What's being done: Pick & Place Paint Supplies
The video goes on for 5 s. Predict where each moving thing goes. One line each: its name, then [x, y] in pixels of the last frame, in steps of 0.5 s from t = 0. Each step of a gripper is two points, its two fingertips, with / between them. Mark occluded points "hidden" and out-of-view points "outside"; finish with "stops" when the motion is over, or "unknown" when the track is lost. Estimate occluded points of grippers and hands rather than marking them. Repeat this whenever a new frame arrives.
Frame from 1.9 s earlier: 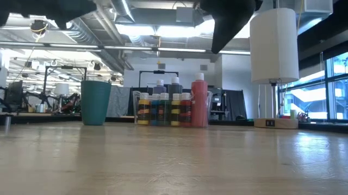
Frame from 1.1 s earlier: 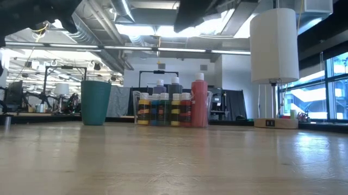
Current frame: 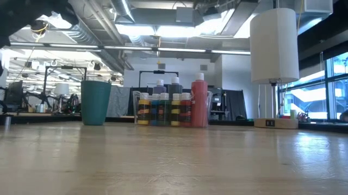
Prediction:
thin paintbrush: hidden hidden hidden hidden hidden hidden hidden hidden [94, 1] [103, 20] [100, 44]
robot's left gripper: outside outside outside outside outside outside outside outside outside [114, 13]/[115, 13] [108, 48]/[108, 48]

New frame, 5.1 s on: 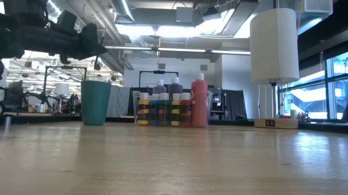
thin paintbrush: [99, 49] [99, 57] [99, 79] [98, 101] stops
robot's left gripper: [106, 51]/[107, 51] [106, 63]/[107, 63] [107, 67]/[108, 67] [110, 67]/[113, 66] [112, 40]/[117, 36] [112, 54]/[112, 53] [100, 72]/[100, 72] [96, 59]/[96, 59] [88, 49]/[88, 49] [85, 45]/[85, 45] [82, 45]/[81, 45]

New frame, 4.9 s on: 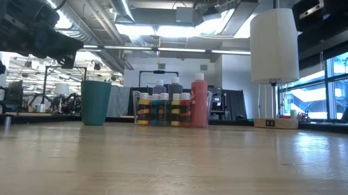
robot's right gripper: outside [307, 32]/[307, 32] [292, 47]/[292, 47] [296, 46]/[296, 46] [291, 51]/[291, 51] stops

